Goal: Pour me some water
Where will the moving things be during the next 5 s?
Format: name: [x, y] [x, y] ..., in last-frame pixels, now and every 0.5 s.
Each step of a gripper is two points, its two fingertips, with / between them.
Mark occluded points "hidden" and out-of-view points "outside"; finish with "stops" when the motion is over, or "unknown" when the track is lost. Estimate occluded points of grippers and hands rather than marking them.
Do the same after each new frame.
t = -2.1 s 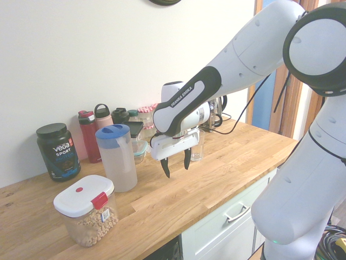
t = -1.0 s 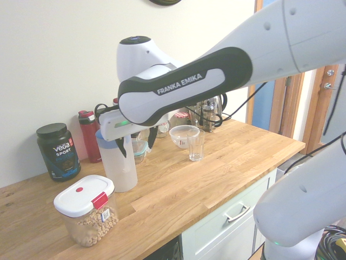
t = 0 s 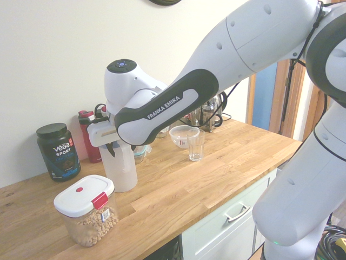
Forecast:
plastic pitcher with blue lid: [117, 158] [117, 158] [117, 158] [127, 150] [169, 143] [202, 139] [219, 127] [225, 118] stops
robot gripper: [114, 157]/[133, 151] [118, 157]/[131, 152] [121, 157]/[130, 153] [133, 144]/[141, 139] [182, 132]/[187, 128] [219, 126]/[219, 123] [235, 114]/[234, 111] [238, 105]/[236, 102] [230, 105]/[226, 103] [226, 106]/[223, 104] [225, 106]/[222, 103]

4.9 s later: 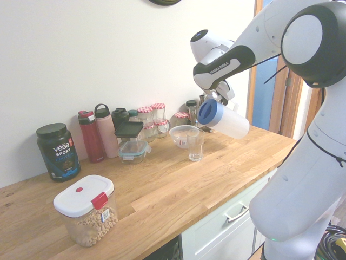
plastic pitcher with blue lid: [223, 119] [220, 119] [221, 120] [219, 106] [221, 102] [227, 107] [218, 100] [182, 102] [146, 122] [132, 143] [128, 155]
robot gripper: [225, 105]/[222, 103] [223, 108]/[220, 106] [224, 109]/[221, 107] [228, 94]/[227, 91] [232, 90]/[233, 87] [240, 97]/[243, 95] [233, 92]/[237, 89] [198, 95]/[202, 92] [162, 115]/[167, 112] [147, 136]/[151, 133] [141, 149]/[146, 146]

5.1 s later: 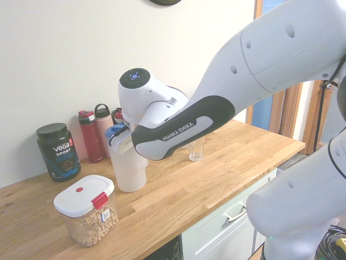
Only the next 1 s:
plastic pitcher with blue lid: [127, 158] [121, 157] [117, 157]
robot gripper: [140, 152]/[145, 149] [134, 151]/[139, 148] [130, 151]/[141, 146]

